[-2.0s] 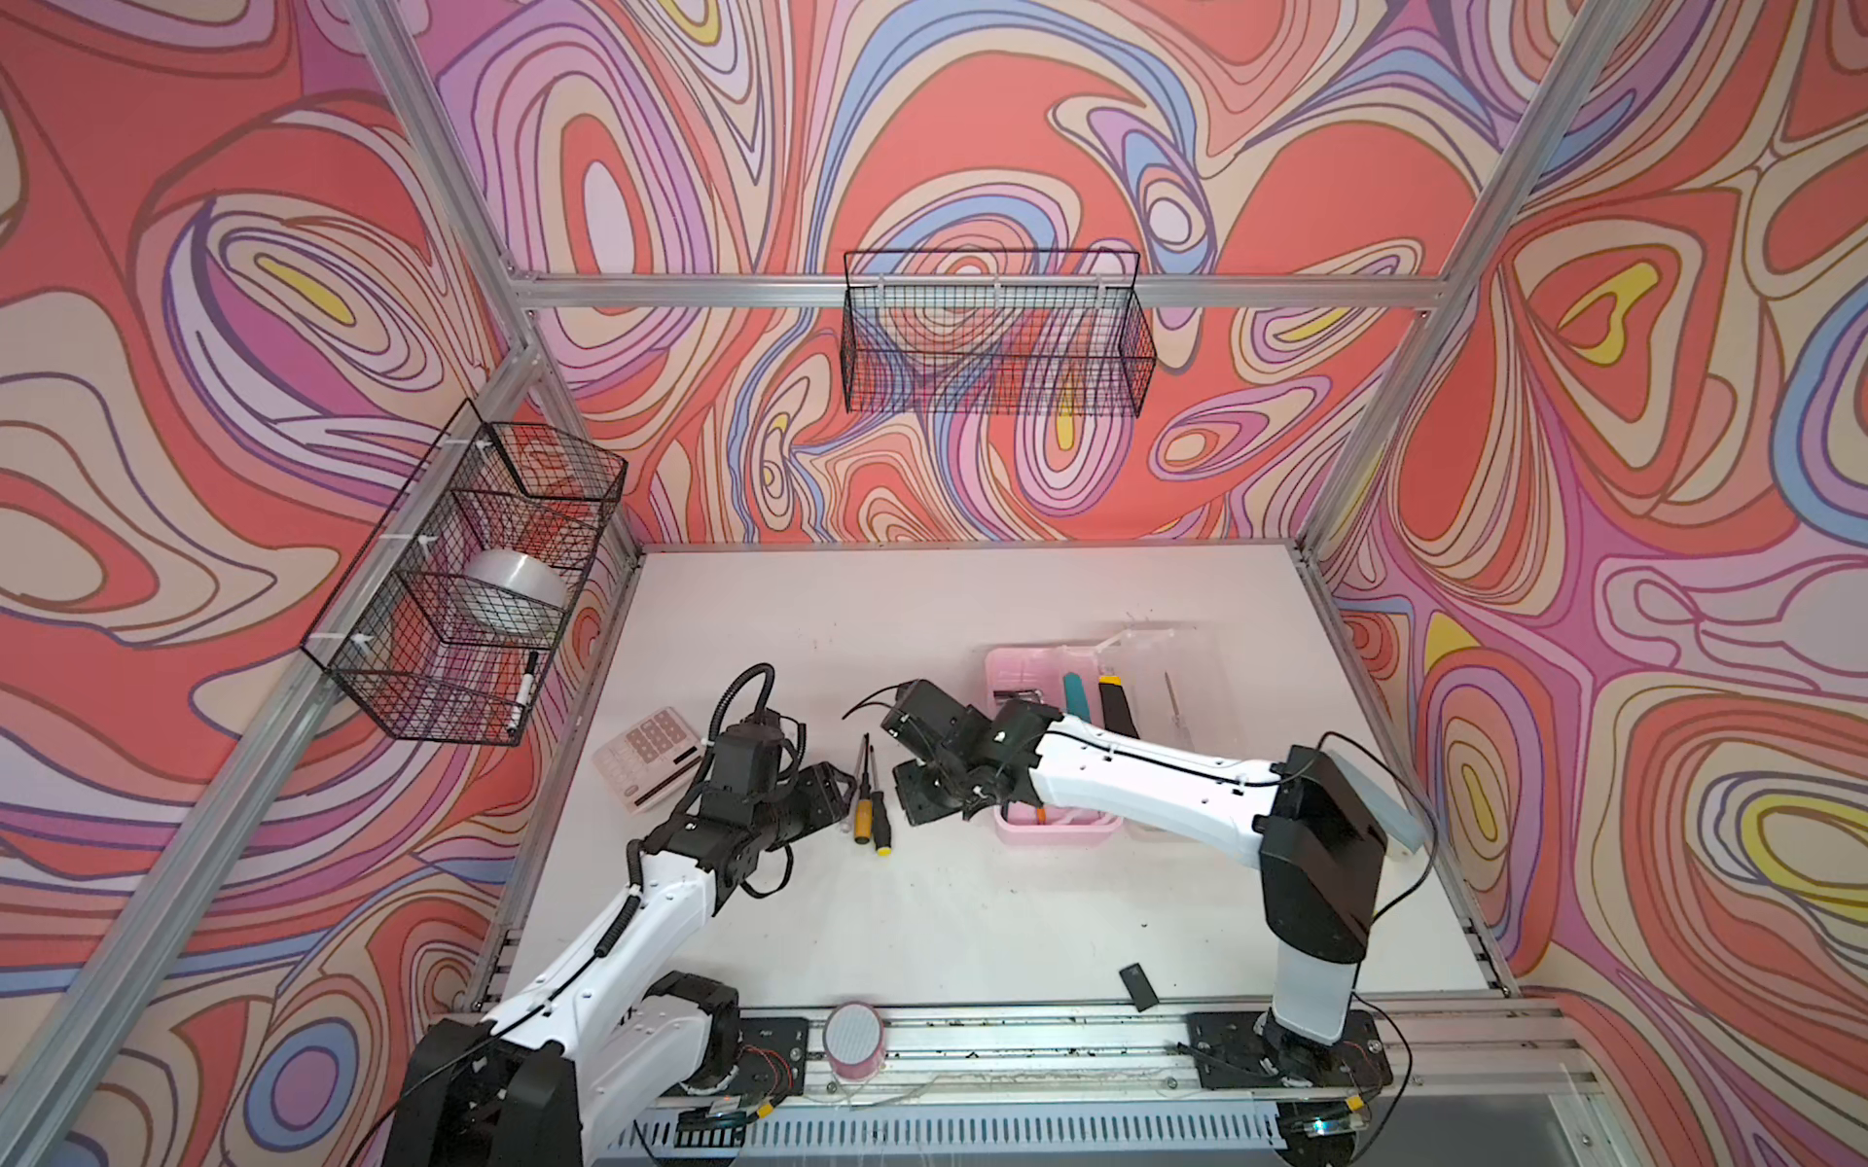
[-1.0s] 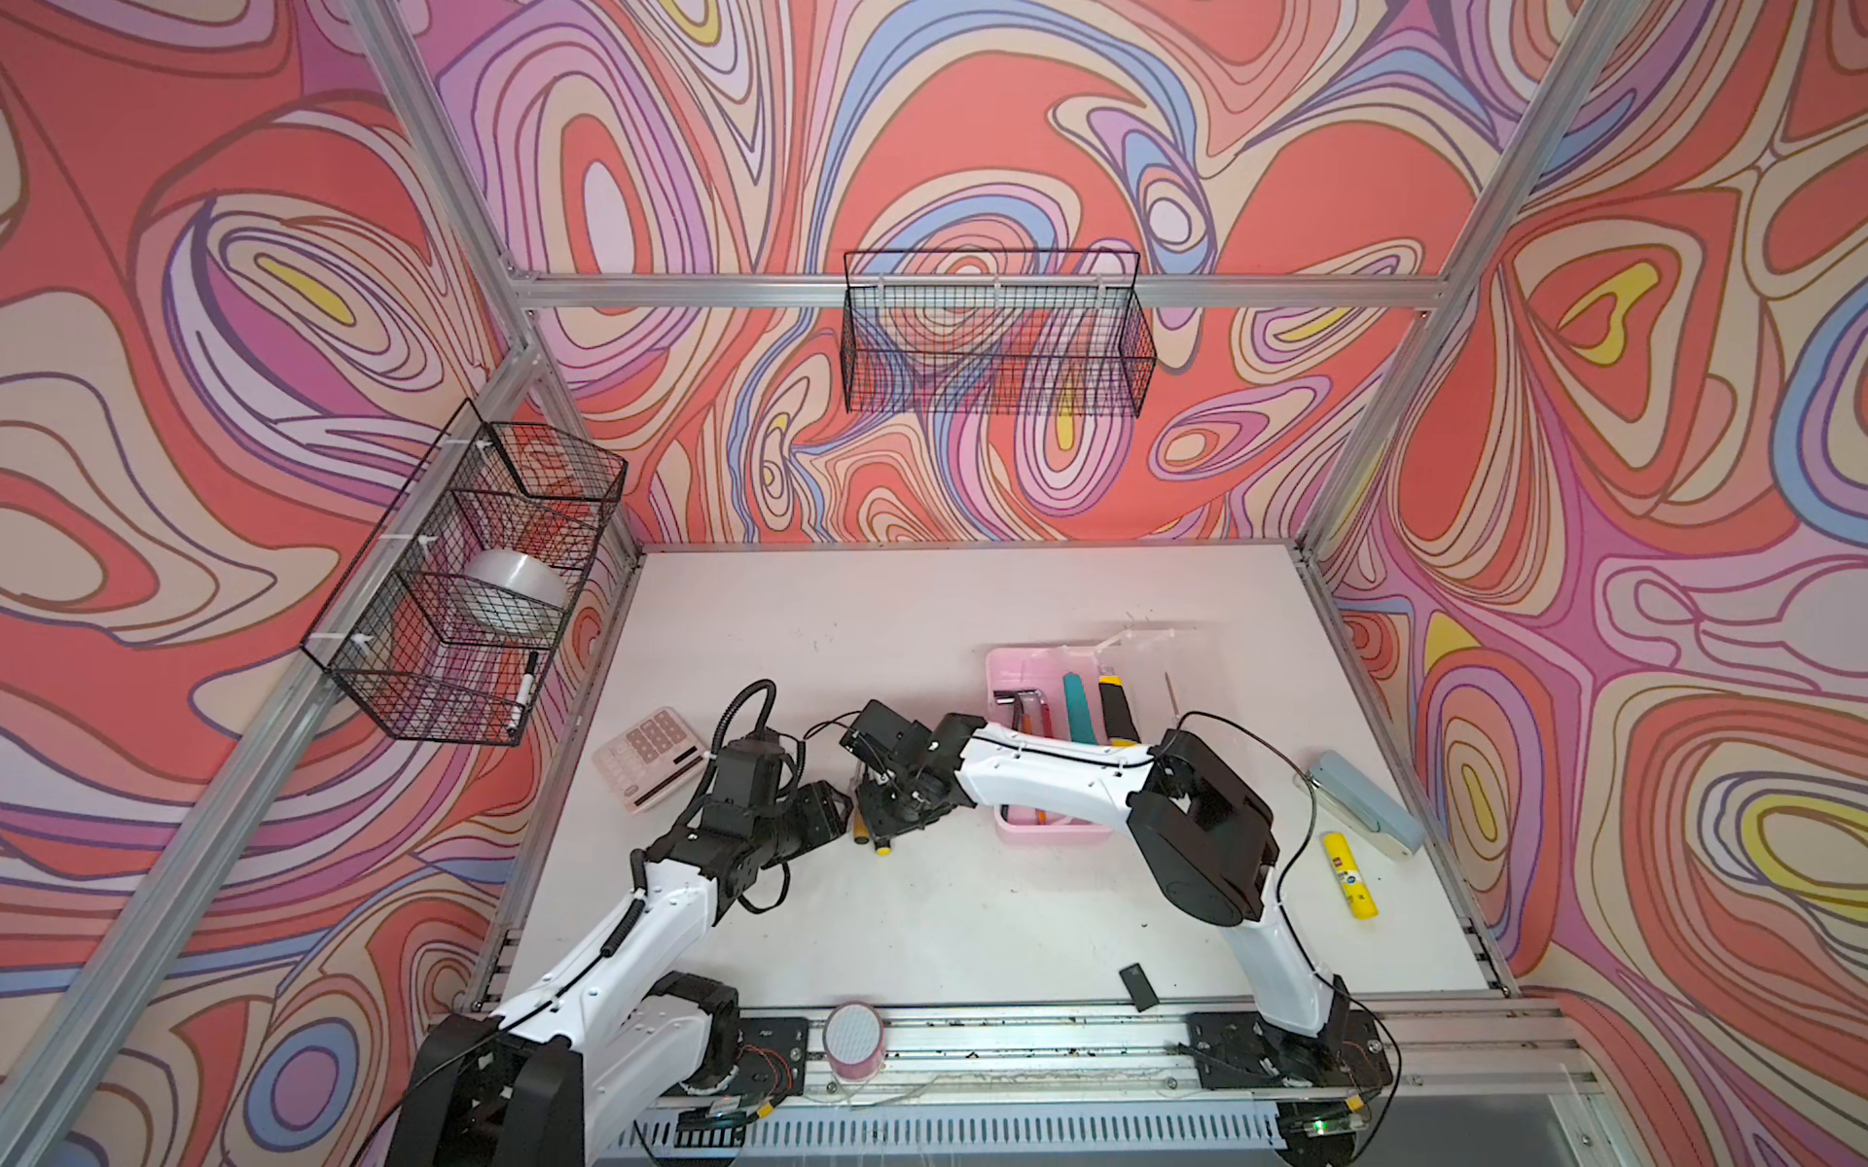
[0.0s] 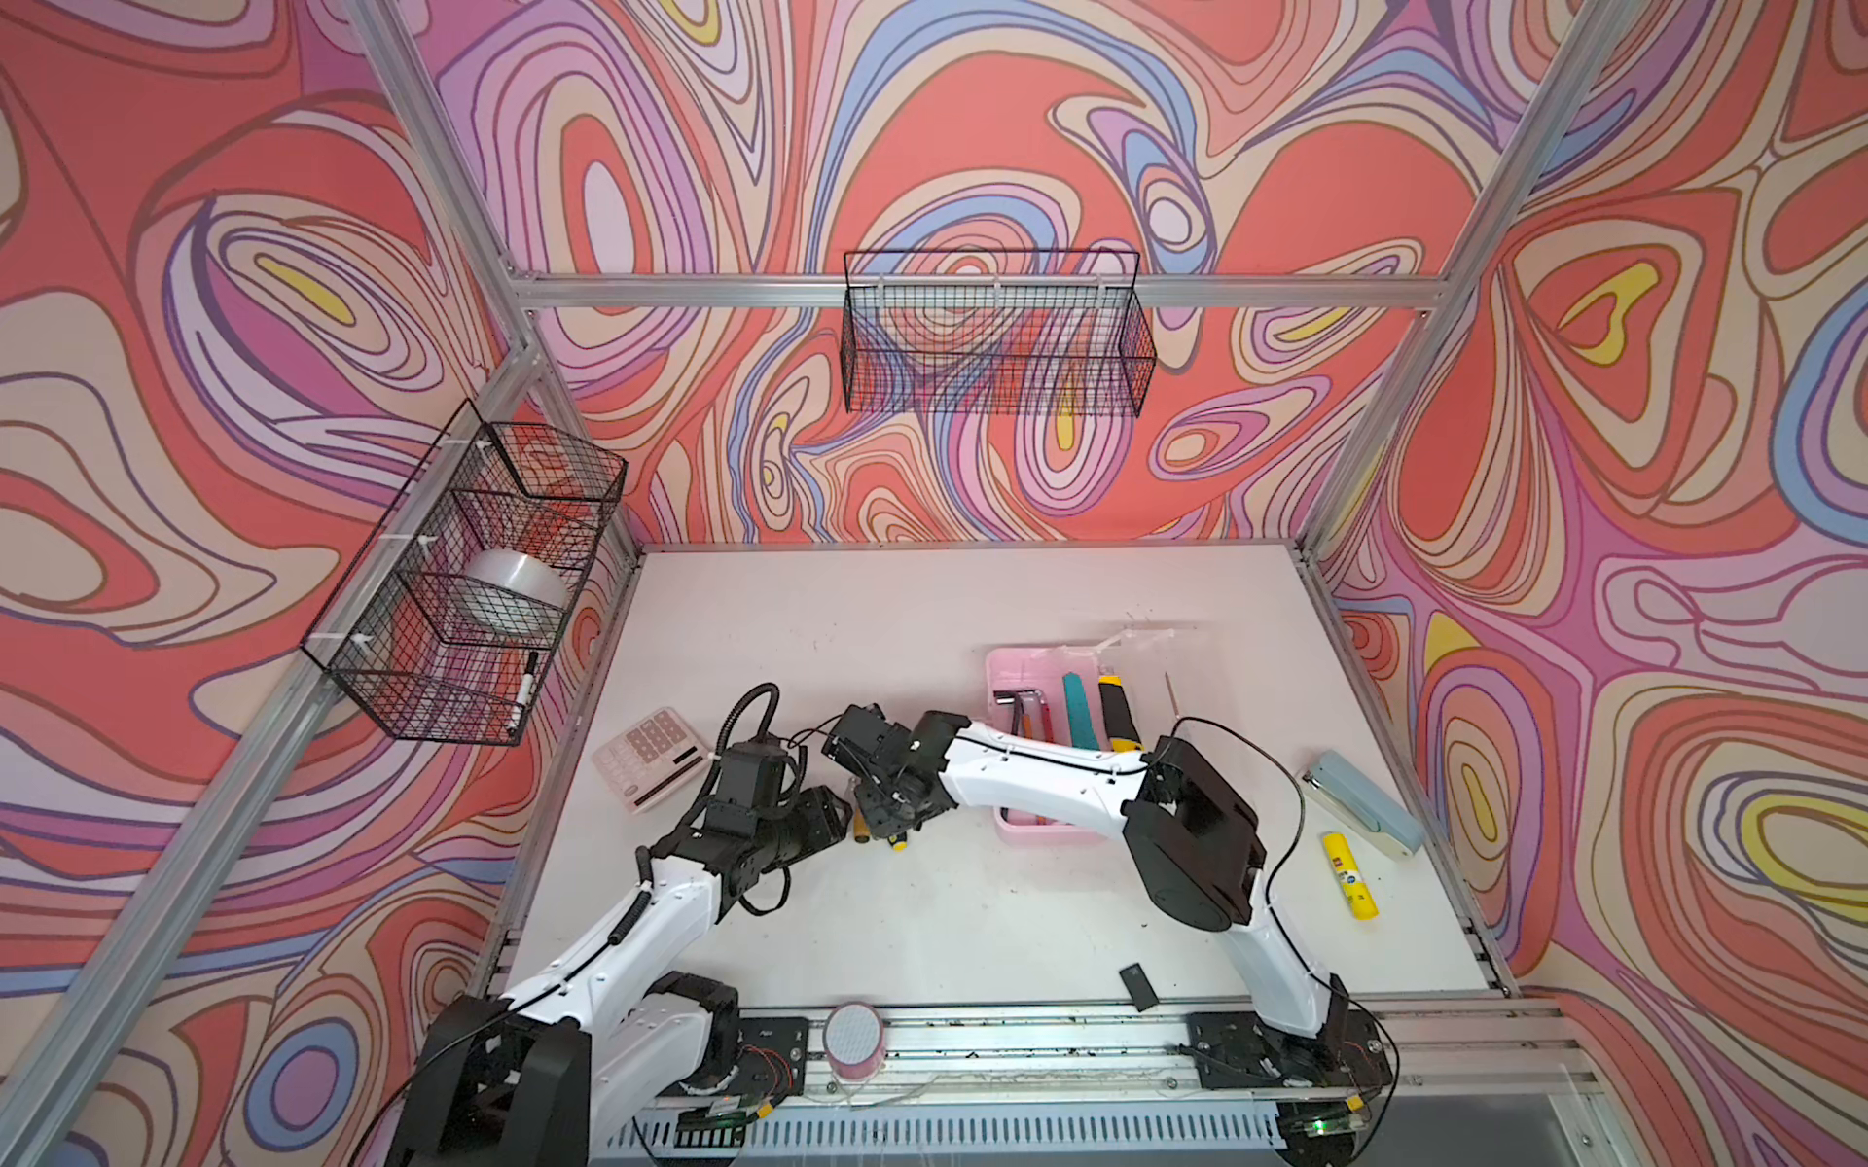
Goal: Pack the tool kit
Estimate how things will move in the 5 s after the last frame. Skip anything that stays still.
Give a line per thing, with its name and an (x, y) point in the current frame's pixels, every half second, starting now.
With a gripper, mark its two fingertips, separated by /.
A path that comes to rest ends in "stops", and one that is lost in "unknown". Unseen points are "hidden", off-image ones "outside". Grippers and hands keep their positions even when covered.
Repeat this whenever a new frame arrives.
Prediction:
black and yellow screwdriver: (890, 805) hidden hidden hidden hidden hidden hidden (1165, 726) stops
robot's left gripper: (818, 826)/(849, 811) (817, 827)/(848, 812) (817, 827)/(848, 811) (816, 825)/(847, 809) (817, 824)/(848, 809) (819, 813)/(850, 798) (822, 799)/(854, 784) (821, 766)/(853, 752) (800, 808)/(832, 791) (799, 834)/(829, 814) (800, 832)/(829, 812)
robot's right gripper: (883, 815)/(906, 805) (887, 829)/(908, 819) (894, 827)/(908, 820) (933, 783)/(948, 776) (1150, 719)/(1167, 719) (1165, 738)/(1182, 738) (1152, 737)/(1184, 736) (1042, 696)/(1072, 692) (884, 786)/(909, 778) (850, 806)/(875, 798) (856, 813)/(877, 805)

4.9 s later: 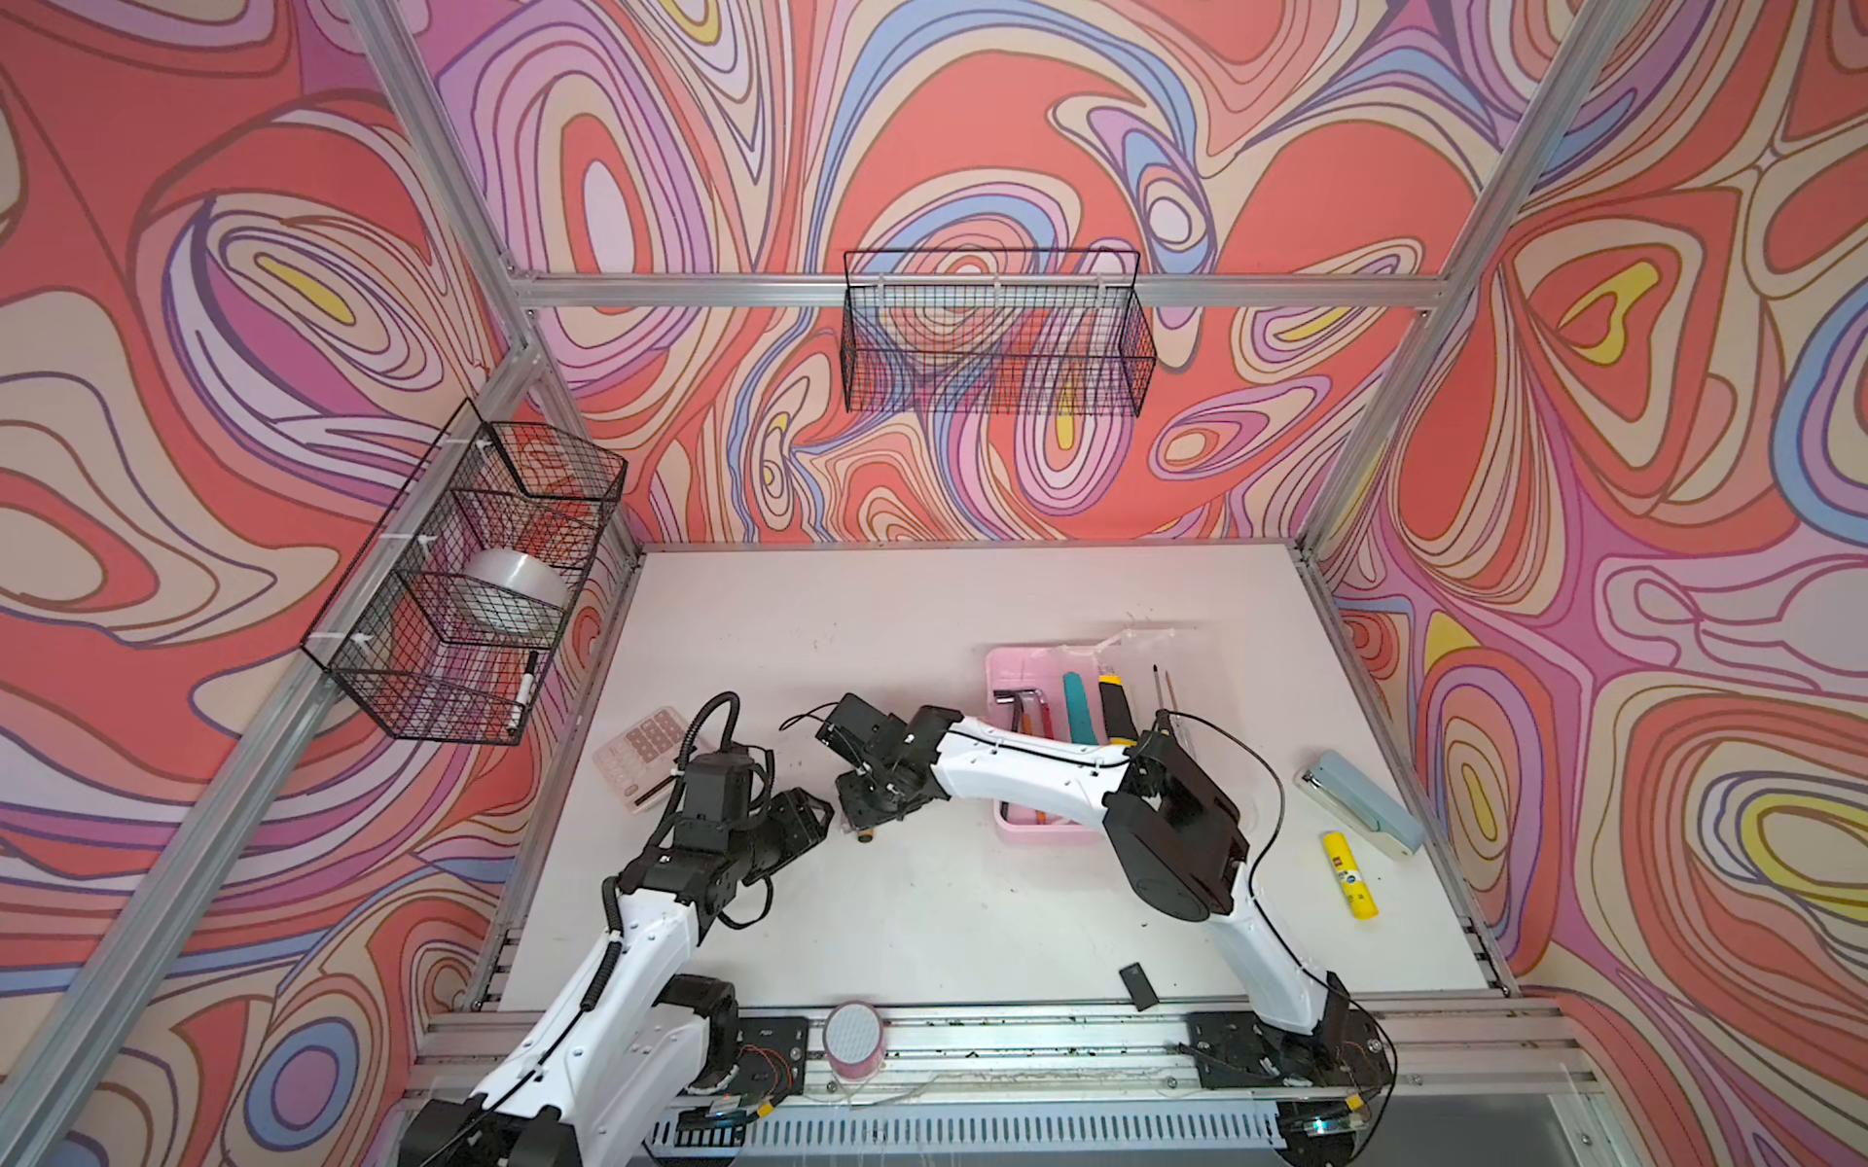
orange-handled screwdriver: (864, 796) hidden hidden hidden hidden hidden hidden (1211, 726) stops
robot's right gripper: (855, 812)/(876, 804) (862, 811)/(883, 803) (869, 808)/(889, 799) (873, 807)/(885, 801) (893, 807)/(905, 801) (1072, 695)/(1086, 693) (1198, 742)/(1213, 742) (1206, 737)/(1220, 736) (1192, 731)/(1225, 731) (1128, 712)/(1155, 715) (1011, 733)/(1039, 730)

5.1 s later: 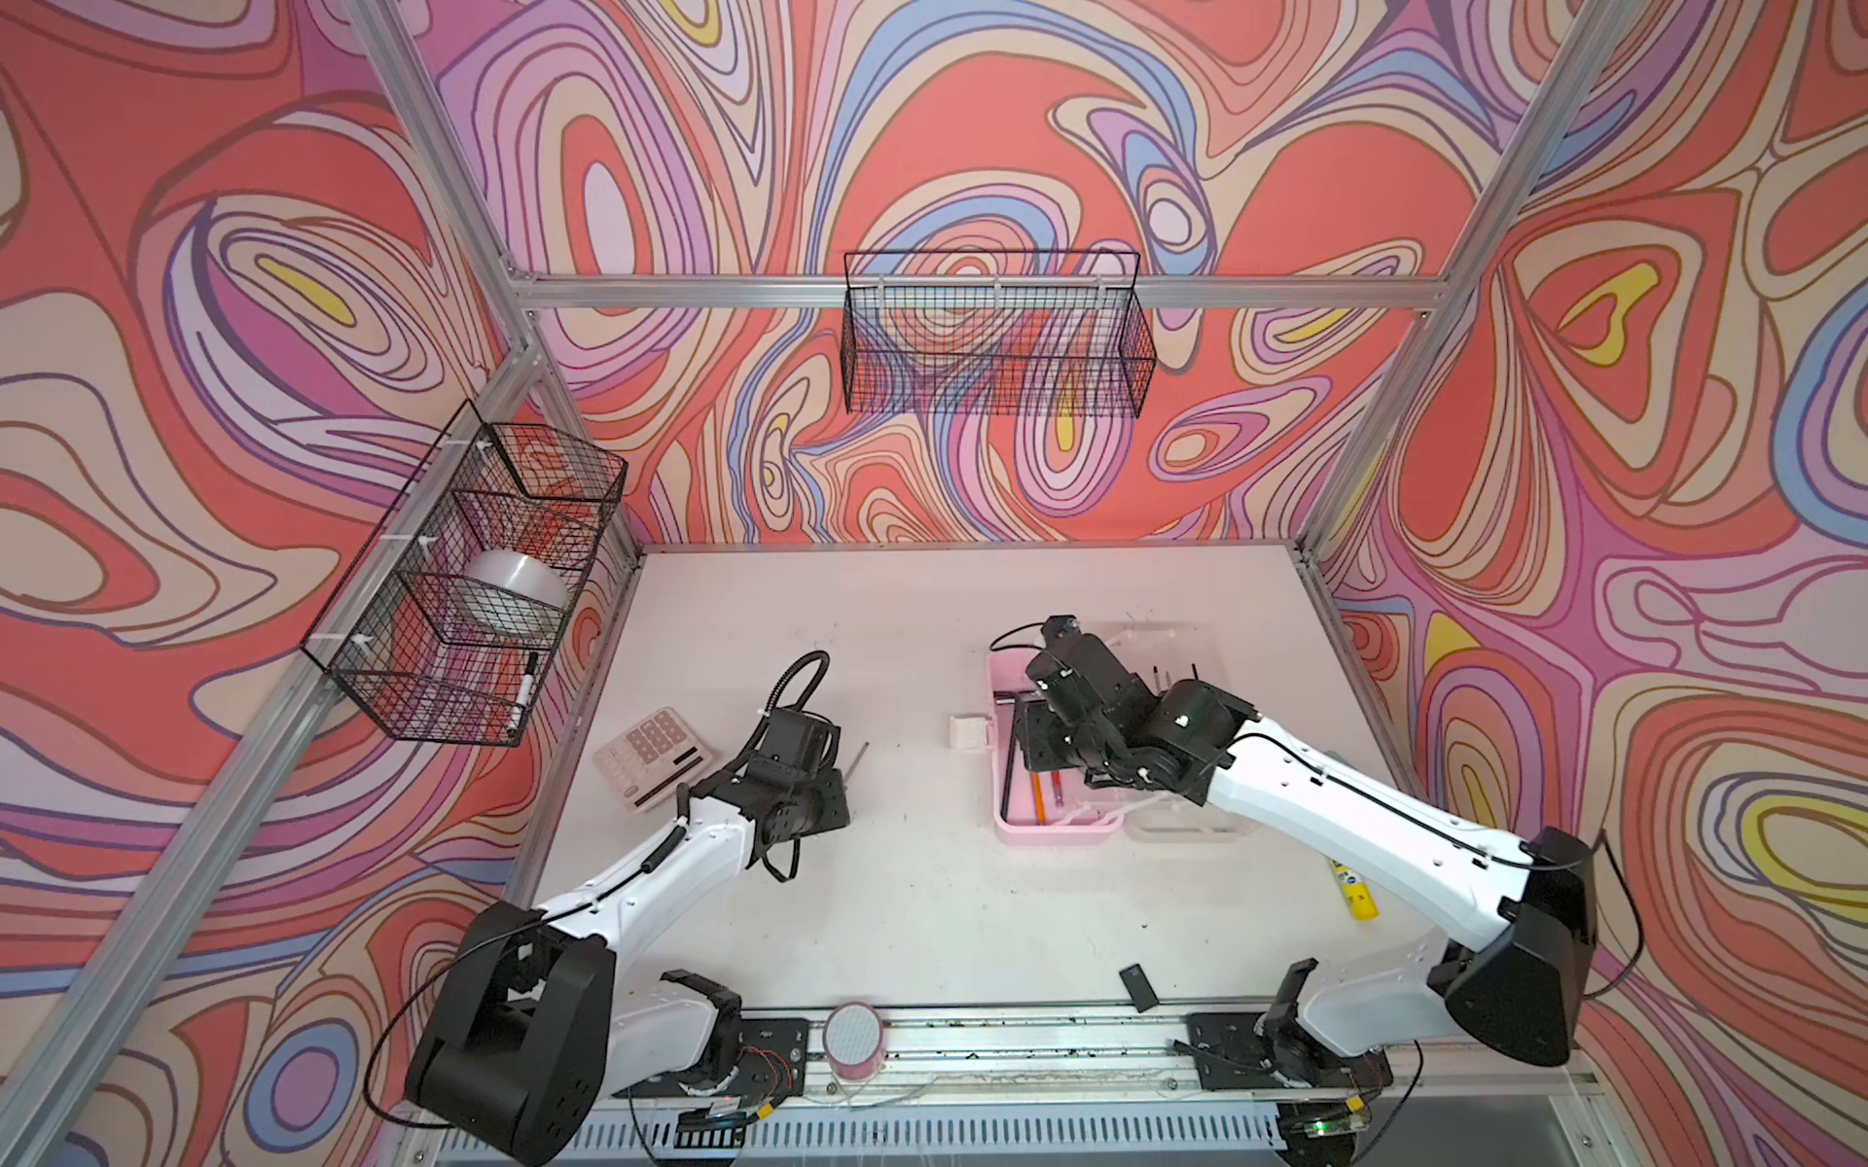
thin clear-handled screwdriver: (844, 779) (844, 779) hidden hidden hidden hidden (1176, 712) stops
robot's left gripper: (810, 806)/(842, 799) (817, 803)/(842, 798) (825, 806)/(841, 803) (836, 802)/(837, 801) (840, 792)/(845, 791) (952, 734)/(957, 733) (1126, 709)/(1131, 708) (1198, 727)/(1203, 726) (1215, 721)/(1220, 719) (1199, 733)/(1217, 728) (1182, 710)/(1216, 704)
robot's right gripper: (1019, 726)/(1048, 724) (1098, 693)/(1127, 695) (1111, 690)/(1140, 694) (1130, 681)/(1159, 686) (1123, 680)/(1151, 685) (1145, 651)/(1173, 659) (1190, 623)/(1217, 632) (1220, 616)/(1247, 627) stops

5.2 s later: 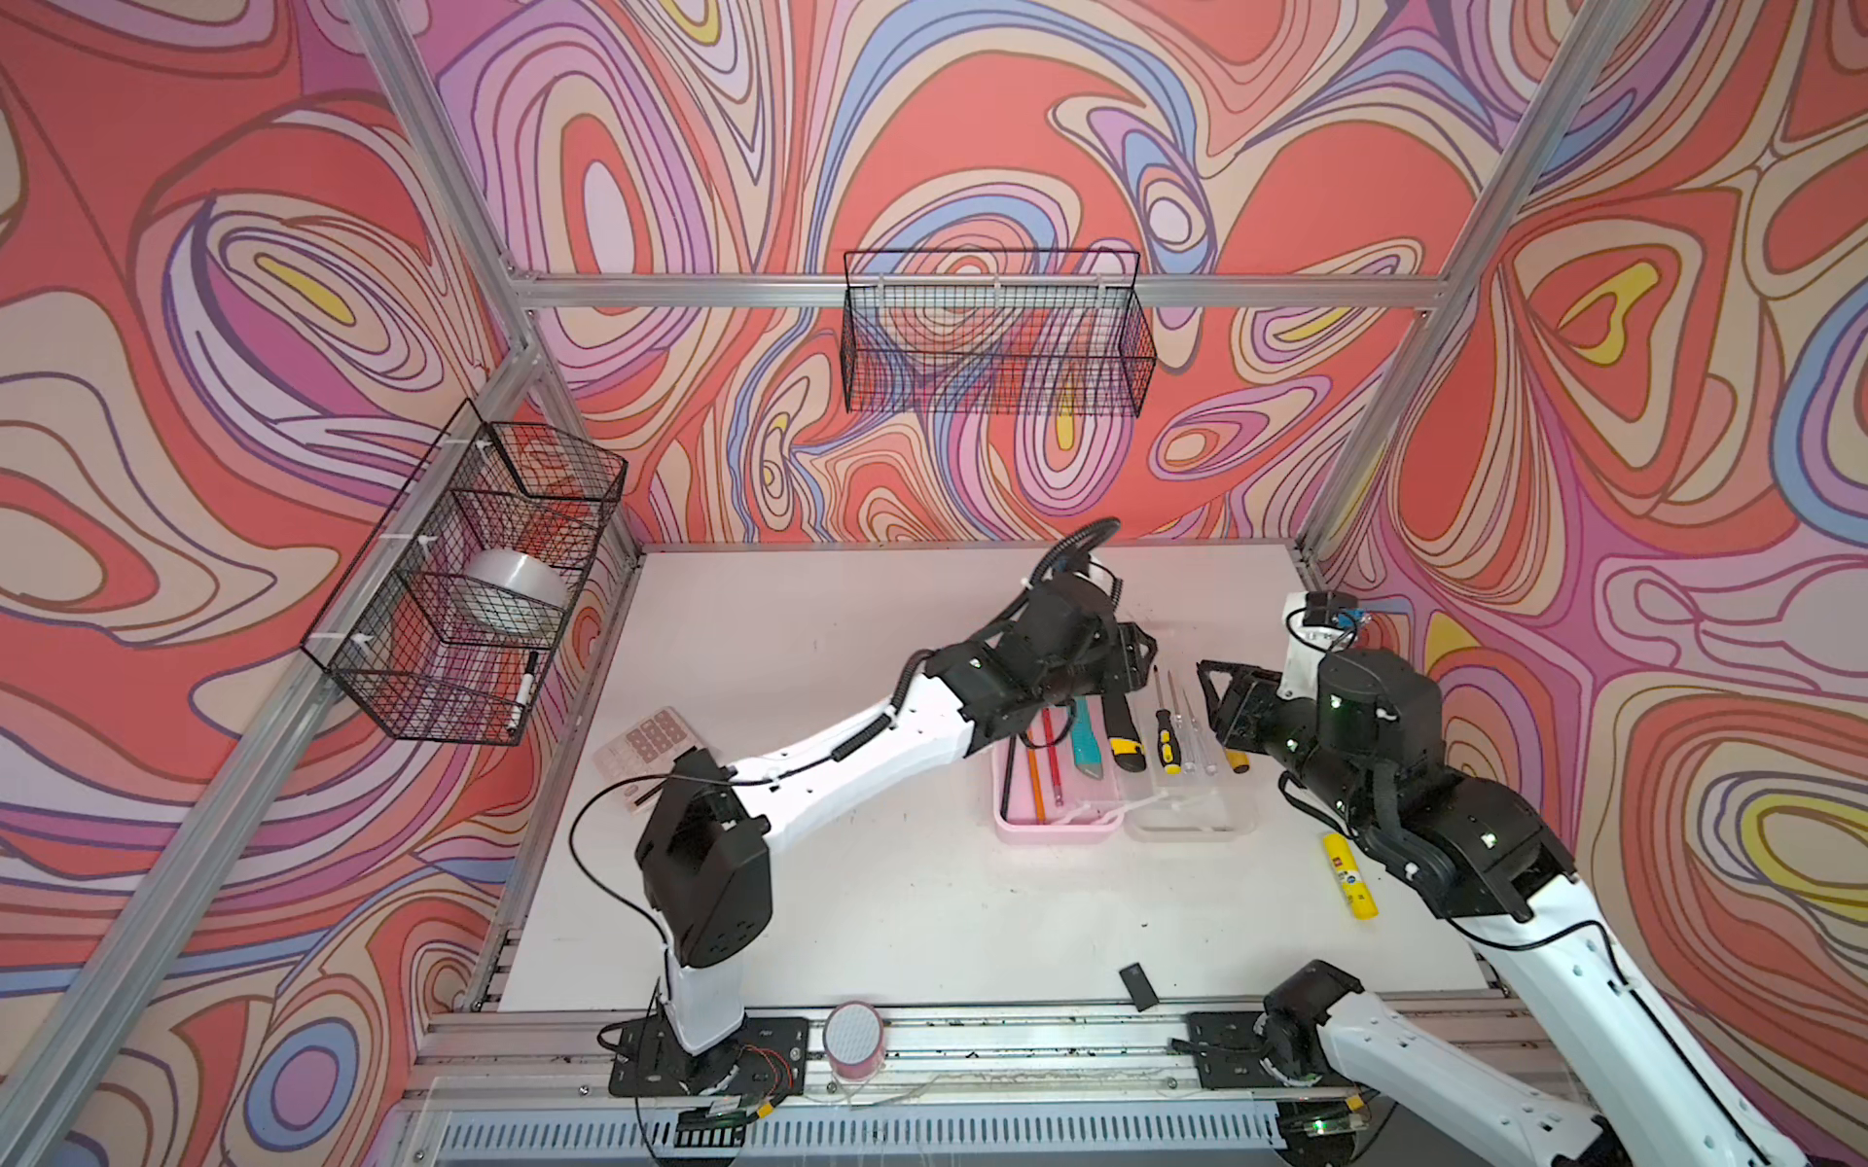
black and yellow screwdriver: (1165, 726) (1165, 726) (1165, 726) (1156, 726) (1134, 726) (1101, 716) (1077, 703) stops
orange-handled screwdriver: (1211, 726) (1211, 726) (1211, 726) (1205, 725) (1189, 722) (1156, 710) (1130, 697) stops
thin clear-handled screwdriver: (1185, 718) (1185, 718) (1185, 718) (1176, 718) (1154, 720) (1125, 711) (1106, 700) stops
pink toolbox with clear lid: (1112, 735) (1112, 735) (1112, 735) (1103, 735) (1081, 735) (1051, 727) (1030, 718) stops
robot's left gripper: (1112, 652)/(1153, 647) (970, 646)/(1003, 647) (970, 653)/(998, 654) (985, 679)/(999, 679) (984, 675)/(986, 675) (917, 672)/(920, 672) stops
robot's right gripper: (1203, 665)/(1234, 672) (1185, 707)/(1214, 715) (1173, 709)/(1200, 717) (1165, 706)/(1191, 713) (1163, 707)/(1189, 714) (1178, 718)/(1205, 728) (1171, 797)/(1191, 810) (1160, 785)/(1177, 796) (1155, 773)/(1166, 780) stops

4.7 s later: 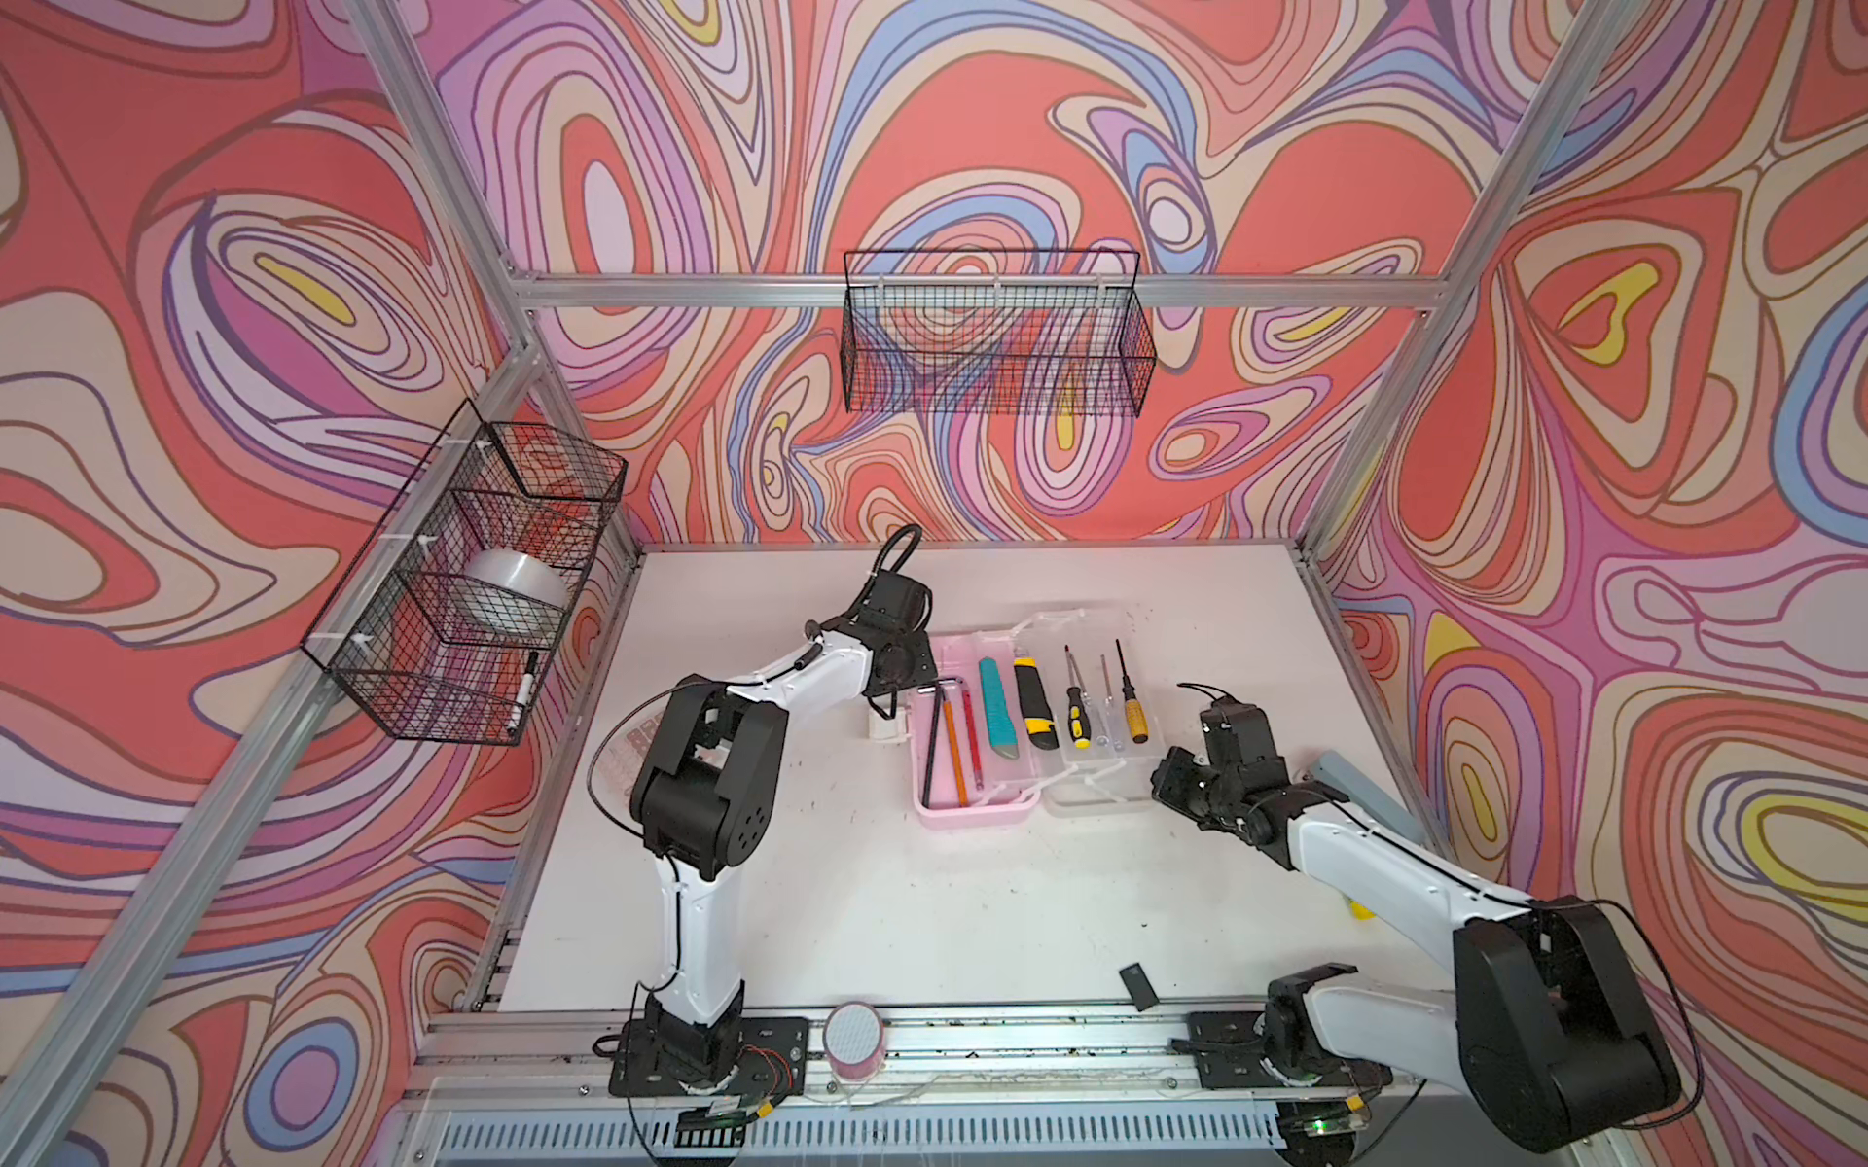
black and yellow screwdriver: (1077, 703) (1077, 703) (1059, 701) (1038, 701) (1010, 703) hidden hidden hidden hidden hidden hidden
orange-handled screwdriver: (1130, 697) (1130, 697) (1117, 694) (1099, 692) (1071, 694) hidden hidden hidden hidden hidden hidden
thin clear-handled screwdriver: (1106, 700) (1106, 700) (1090, 699) (1070, 698) (1039, 700) hidden hidden hidden hidden hidden hidden
robot's left gripper: (914, 670)/(916, 669) (918, 670)/(920, 669) (929, 674)/(931, 674) (930, 676)/(932, 675) (930, 676)/(932, 675) (937, 675)/(940, 675) (939, 677)/(961, 671) (899, 640)/(930, 630) (899, 705)/(927, 698) stops
robot's right gripper: (1155, 777)/(1159, 780) (1162, 774)/(1164, 775) (1178, 758)/(1180, 758) (1162, 727)/(1164, 727) (1100, 701)/(1103, 701) (996, 712)/(1006, 710) (945, 719)/(962, 715) (977, 694)/(998, 691) (1017, 727)/(1025, 727) (965, 742)/(973, 741) (965, 756)/(973, 755)

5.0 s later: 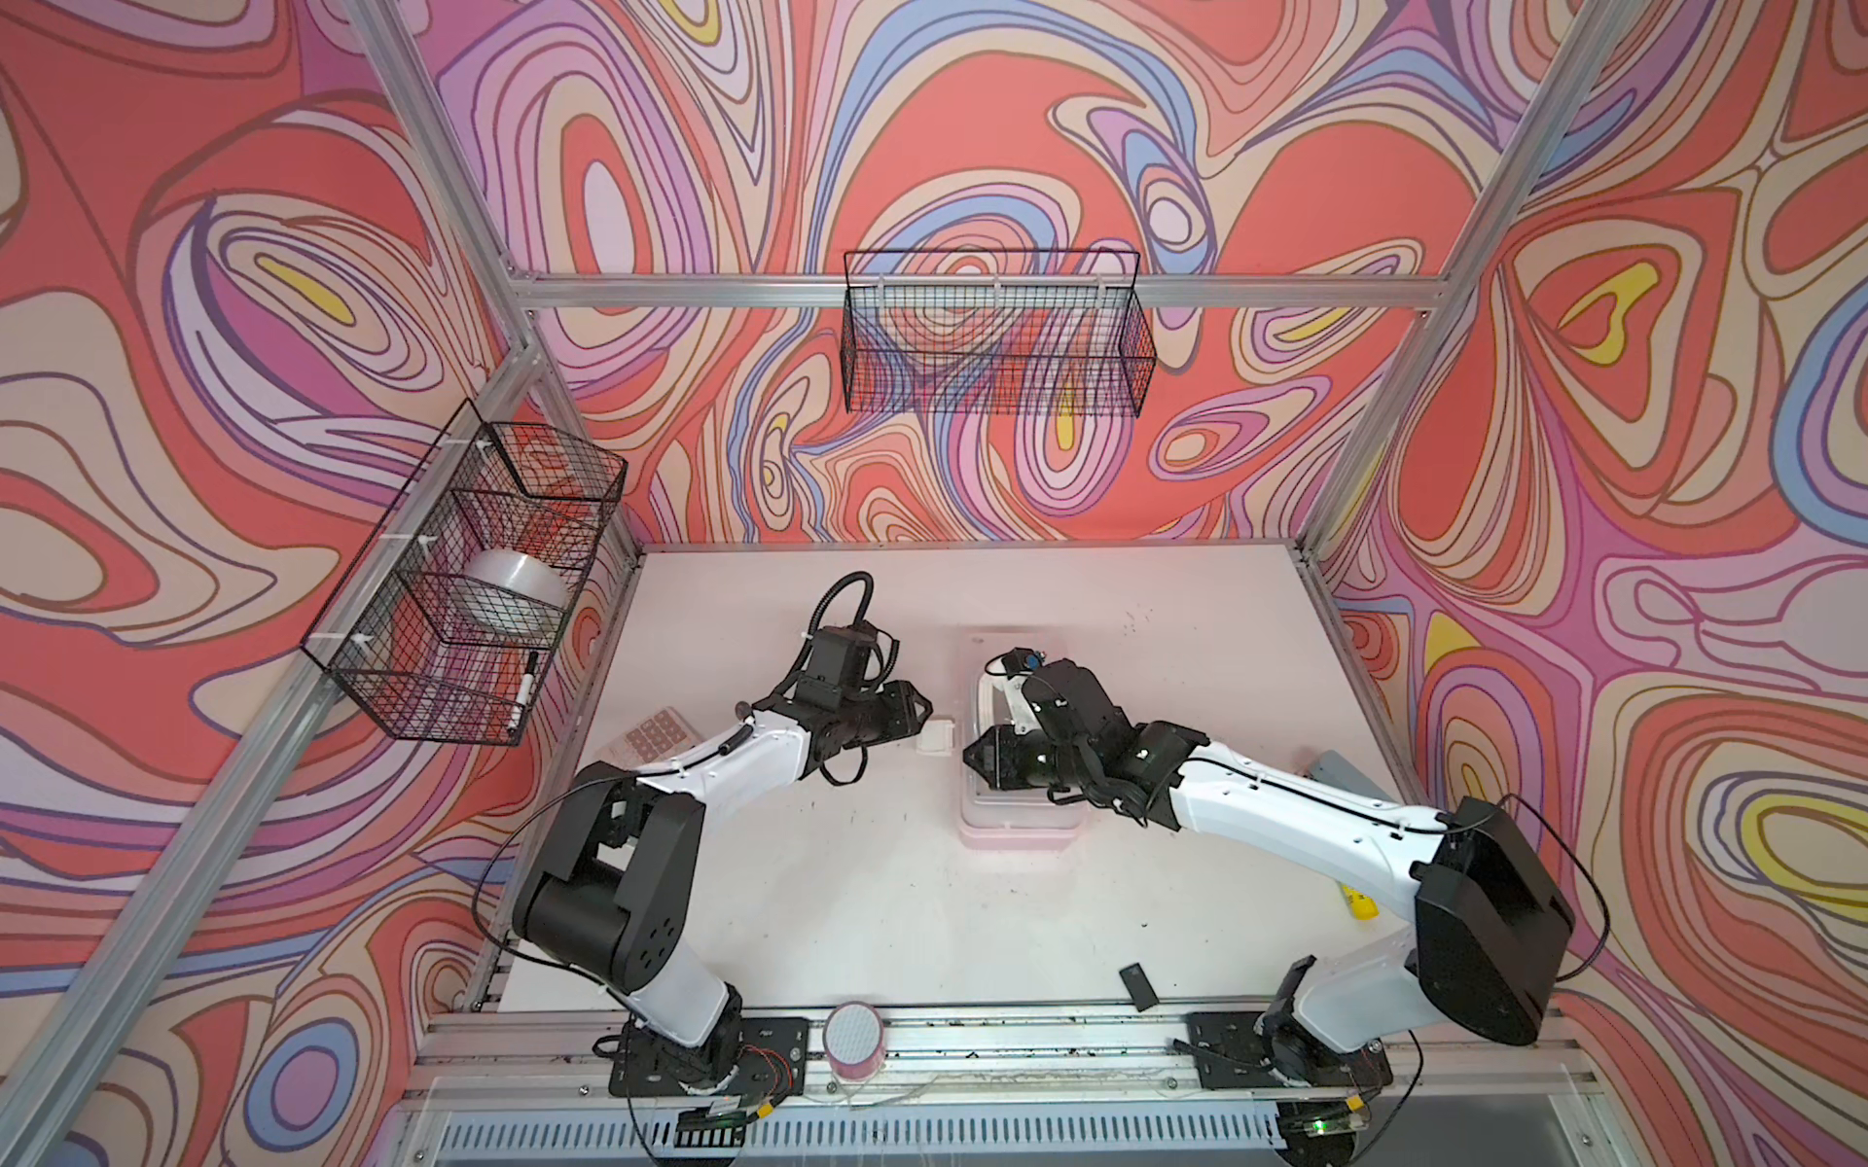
robot's right gripper: (965, 756)/(973, 755) (994, 710)/(1002, 710) (1016, 709)/(1024, 709) (1021, 716)/(1029, 716) (1025, 722)/(1033, 722) stops

